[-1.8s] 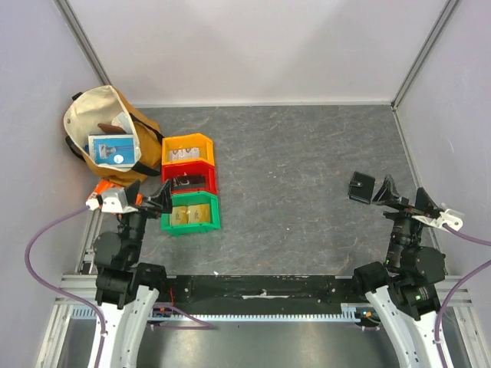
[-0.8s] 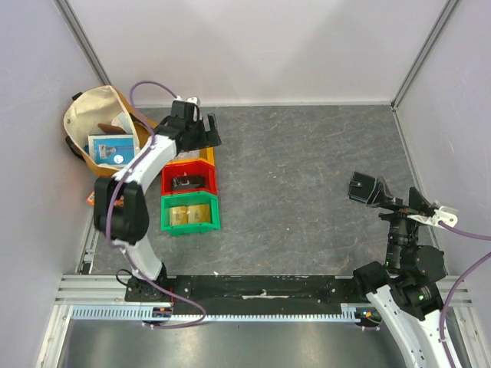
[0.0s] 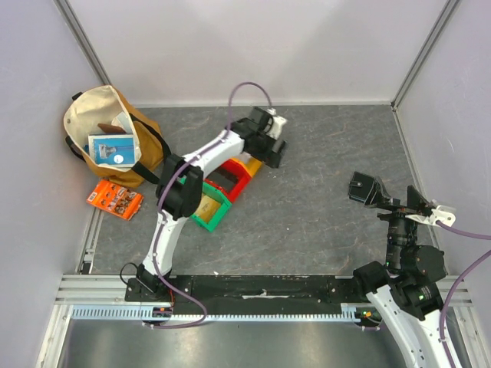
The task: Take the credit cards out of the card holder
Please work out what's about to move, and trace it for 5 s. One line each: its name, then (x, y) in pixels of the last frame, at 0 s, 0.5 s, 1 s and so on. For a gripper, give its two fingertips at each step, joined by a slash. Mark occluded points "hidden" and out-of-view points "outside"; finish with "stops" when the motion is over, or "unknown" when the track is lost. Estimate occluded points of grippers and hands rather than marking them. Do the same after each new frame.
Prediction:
row of green, red and yellow bins: (224, 179) (247, 185) (247, 185) (243, 177) (238, 166) stops
black card holder: (361, 187) (361, 187) (361, 187) (361, 187) (361, 187) (359, 187) (324, 197) (286, 221) (271, 241) (267, 241) (263, 239)
robot's left gripper: (260, 156)/(278, 167) (279, 176)/(293, 190) (247, 184)/(268, 191) (231, 161)/(252, 162) (223, 134)/(244, 136) (203, 141)/(225, 144) (198, 175)/(219, 179) (216, 190)/(235, 196) (236, 233)/(254, 234) (247, 239)/(259, 238) (257, 233)/(258, 233)
robot's right gripper: (377, 176)/(407, 182) (377, 176)/(407, 182) (372, 175)/(403, 180) (346, 163)/(376, 167) (347, 167)/(372, 175) (359, 182)/(379, 194) (320, 183)/(334, 186) (271, 234)/(282, 232) (281, 233)/(294, 232) (276, 244)/(282, 245) (268, 239)/(278, 239)

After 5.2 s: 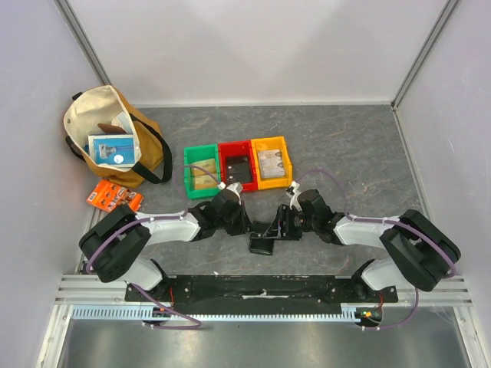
robot's left gripper: (255, 230)/(255, 230) (251, 230)/(251, 230) (245, 229)/(253, 226) (252, 233)/(260, 234) (255, 233)/(265, 235) (254, 232)/(262, 235) (256, 233)/(257, 233) (239, 230)/(239, 230) (236, 236)/(236, 236) stops
robot's right gripper: (264, 237)/(273, 238) (261, 236)/(269, 237) (264, 236)/(264, 236) (266, 236)/(266, 236) (267, 237)/(267, 237) (267, 237)/(267, 237) (267, 236)/(267, 236) (270, 235)/(270, 235) (267, 225)/(289, 223) (249, 230)/(272, 221) (256, 229)/(278, 219)

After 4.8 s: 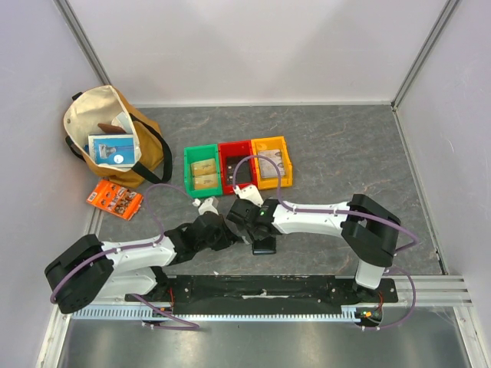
robot's left gripper: (237, 238)/(237, 238) (234, 237)/(234, 237) (230, 237)/(230, 237) (229, 235)/(229, 235) (229, 234)/(229, 234) (228, 234)/(228, 234) (226, 235)/(226, 235) (221, 235)/(221, 235) (222, 232)/(222, 232) (223, 233)/(223, 233) (221, 237)/(221, 237)
robot's right gripper: (253, 235)/(276, 224) (272, 217)/(290, 210) (296, 229)/(309, 225) (276, 211)/(298, 204) (240, 218)/(255, 209) (254, 235)/(277, 226) (259, 229)/(279, 225) (274, 225)/(289, 221) (246, 210)/(266, 202) (241, 231)/(260, 220) (242, 233)/(262, 222)

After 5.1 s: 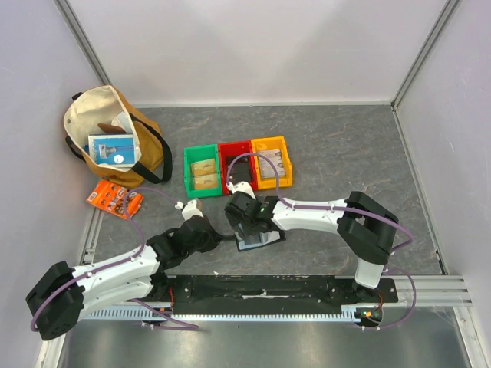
black credit card: (251, 232) (260, 229) (267, 226) (267, 226) (267, 226) (264, 227) (262, 227) (261, 227) (259, 229) stops
robot's left gripper: (221, 237)/(221, 237) (222, 235)/(222, 235) (219, 236)/(219, 236) (223, 219)/(231, 216) (246, 219)/(254, 217) (251, 227)/(257, 225) (253, 227)/(258, 225) (255, 229)/(256, 228) (252, 230)/(252, 230) stops
robot's right gripper: (242, 232)/(262, 221) (251, 225)/(270, 215) (281, 218)/(298, 211) (269, 209)/(278, 206) (275, 224)/(276, 224) (272, 224)/(272, 224) (272, 224)/(272, 224) (271, 224)/(271, 224) (270, 223)/(270, 223) (271, 224)/(272, 224) (264, 220)/(266, 220)

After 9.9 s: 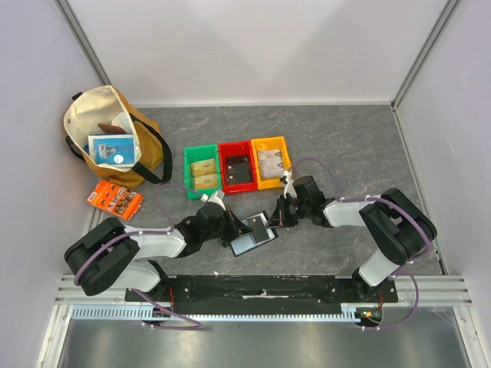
black credit card: (259, 230) (259, 230) (259, 230) (259, 230) (259, 230) (259, 230) (259, 230) (259, 230) (259, 230) (255, 231) (247, 230)

